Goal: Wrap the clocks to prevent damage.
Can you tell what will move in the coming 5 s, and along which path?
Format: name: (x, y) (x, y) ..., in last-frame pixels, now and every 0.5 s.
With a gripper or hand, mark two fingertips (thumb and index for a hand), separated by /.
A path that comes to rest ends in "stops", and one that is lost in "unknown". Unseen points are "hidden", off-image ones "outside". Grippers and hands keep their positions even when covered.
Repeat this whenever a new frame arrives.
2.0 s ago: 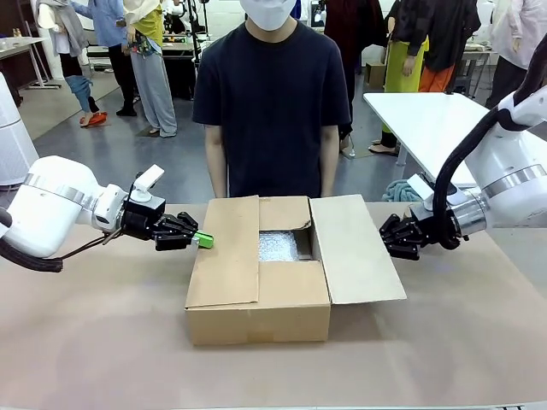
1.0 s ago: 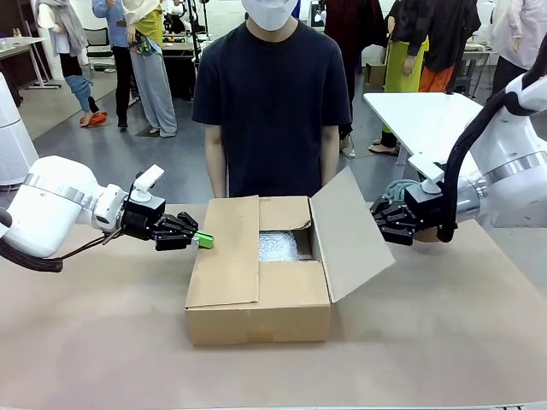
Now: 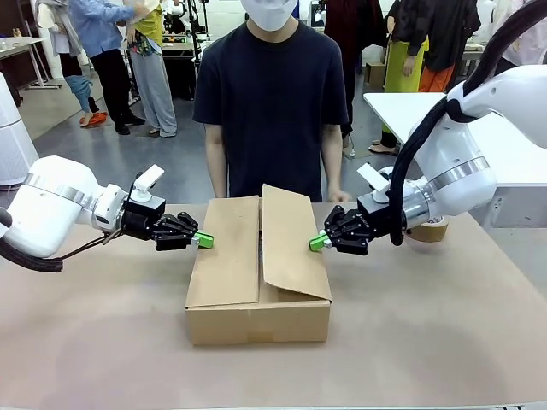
roll of brown packing tape: (426, 225) hidden hidden (332, 156) (297, 145) (265, 147) (251, 155) (258, 183) (259, 204) (256, 211) (256, 210)
hand on the left: outside outside outside (281, 180)/(274, 183) (278, 144)/(283, 161) (263, 133)/(267, 142) (245, 139)/(249, 145) (251, 176)/(258, 182) (252, 201)/(258, 207) (247, 237)/(248, 250) (253, 286)/(255, 296)
hand on the right: (335, 207)/(350, 203) (357, 202)/(373, 203) (380, 197)/(396, 203) (347, 149)/(356, 159) (302, 123)/(304, 134) (267, 129)/(270, 138) (254, 136)/(256, 145) (254, 156)/(264, 169) (252, 176)/(265, 189) (250, 184)/(264, 196) (250, 184)/(268, 196)
robot's right gripper: (310, 245)/(310, 245) (307, 236)/(308, 236) (307, 234)/(307, 234) (312, 232)/(313, 232) stops

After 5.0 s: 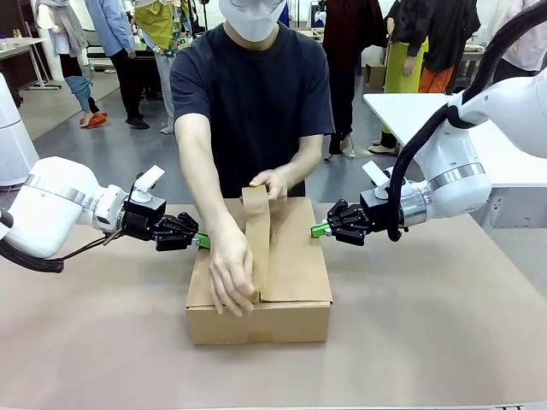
roll of brown packing tape: (256, 210) (259, 208) (259, 208) (258, 209) (258, 208) (257, 198) (257, 187) (256, 172) (258, 183) (259, 192) (260, 191)
hand on the left: (253, 286)/(255, 296) (254, 303)/(255, 316) (265, 299)/(259, 318) (276, 295)/(263, 320) (285, 292)/(267, 322) (285, 290)/(267, 322) (285, 289)/(267, 321) (285, 287)/(267, 321) (286, 289)/(267, 326) (288, 258)/(276, 287) (272, 192)/(279, 208)
hand on the right: (250, 184)/(268, 196) (262, 188)/(274, 202) (260, 188)/(272, 199) (258, 187)/(269, 197) (257, 185)/(266, 193) (255, 174)/(265, 183) (252, 164)/(264, 174) (254, 152)/(266, 165) (256, 167)/(268, 177) (258, 179)/(269, 187) (257, 177)/(270, 187)

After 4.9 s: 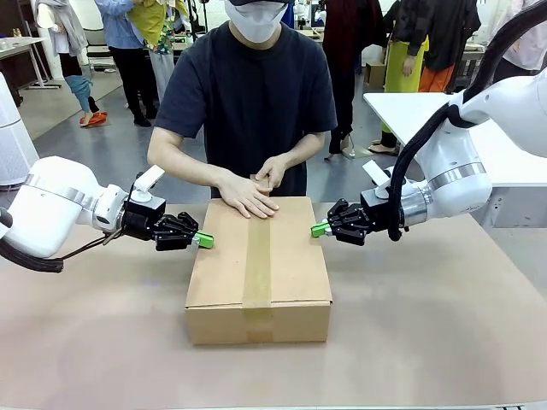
brown cardboard box: (259, 270) (259, 270) (259, 270) (259, 270) (259, 270) (259, 270) (259, 270) (259, 270) (258, 260) (259, 229) (296, 173)
roll of brown packing tape: (261, 193) (259, 181) hidden hidden (432, 217) stops
hand on the left: (272, 190)/(279, 208) (271, 199)/(279, 206) (266, 199)/(274, 209) (253, 193)/(253, 204) (229, 196)/(225, 205) (210, 205)/(207, 215) (208, 203)/(203, 217) (204, 204)/(201, 225) (207, 194)/(202, 219) (222, 166)/(210, 190) (252, 133)/(245, 157)
hand on the right: (257, 179)/(270, 188) (258, 171)/(268, 182) (382, 171)/(399, 177) (367, 180)/(384, 182) (335, 196)/(346, 198) (311, 204)/(316, 213) (307, 198)/(318, 214) (305, 195)/(319, 220) (303, 188)/(319, 218) (302, 168)/(318, 196) (321, 135)/(336, 154)
robot's left gripper: (213, 243)/(213, 243) (213, 243)/(213, 243) (213, 243)/(213, 243) (213, 243)/(213, 243) (213, 243)/(213, 243) (194, 230)/(194, 230) (133, 201)/(133, 200) (105, 181)/(106, 180) (112, 186)/(113, 185) (112, 185)/(112, 185) (101, 190)/(114, 172)
robot's right gripper: (312, 231)/(312, 232) (312, 231)/(312, 232) (312, 231)/(312, 232) (312, 231)/(312, 232) (312, 231)/(312, 232) (322, 221)/(322, 221) (366, 177)/(366, 177) (379, 179)/(380, 179) (381, 174)/(381, 174) (381, 173)/(381, 174) (384, 166)/(390, 179)

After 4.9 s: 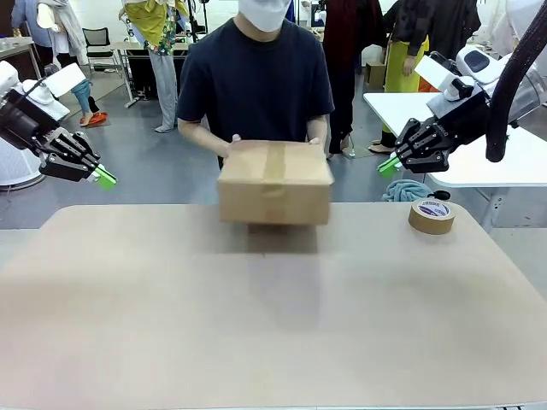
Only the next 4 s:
brown cardboard box: (275, 183) (369, 140) (410, 125) (432, 125) (446, 127) (460, 130) (472, 132) stops
hand on the left: (237, 137)/(225, 164) (309, 119)/(321, 133) (364, 115)/(382, 126) (402, 118)/(418, 127) (419, 121)/(436, 133) (435, 125)/(455, 140) (447, 128)/(468, 146) stops
hand on the right: (311, 142)/(325, 162) (354, 112)/(371, 123) (368, 102)/(383, 108) (384, 102)/(398, 108) (398, 106)/(411, 112) (412, 109)/(424, 115) (423, 112)/(434, 118) stops
robot's left gripper: (106, 191)/(115, 177) (93, 182)/(106, 161) (90, 186)/(105, 163) (87, 189)/(105, 163) (87, 188)/(104, 163) (70, 164)/(91, 148) (21, 147)/(48, 135) (16, 142)/(33, 128) (16, 144)/(35, 132)
robot's right gripper: (380, 167)/(386, 179) (392, 165)/(399, 182) (386, 163)/(400, 191) (387, 164)/(402, 193) (388, 164)/(402, 193) (415, 139)/(431, 155) (454, 135)/(476, 144) stops

